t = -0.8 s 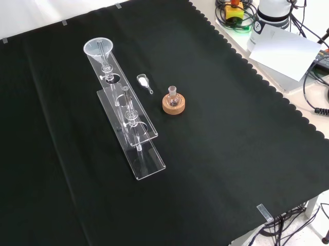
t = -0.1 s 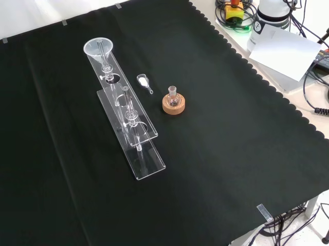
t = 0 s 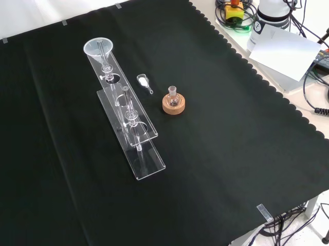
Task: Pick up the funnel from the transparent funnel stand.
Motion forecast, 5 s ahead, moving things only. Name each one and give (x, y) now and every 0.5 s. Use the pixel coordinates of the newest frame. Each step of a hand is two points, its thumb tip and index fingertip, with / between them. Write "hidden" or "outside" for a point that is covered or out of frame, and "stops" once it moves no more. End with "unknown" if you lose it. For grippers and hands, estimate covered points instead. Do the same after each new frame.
white robot hand: outside outside outside outside (119, 18)/(84, 11) (118, 32)/(75, 23) (117, 48)/(72, 43) (121, 53)/(75, 51) (121, 54)/(74, 51) (118, 51)/(71, 49) (117, 53)/(71, 51)

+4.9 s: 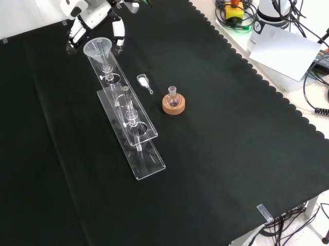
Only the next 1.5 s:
white robot hand: (117, 53)/(70, 51) (118, 52)/(75, 52) (120, 51)/(80, 52) (121, 51)/(83, 53)

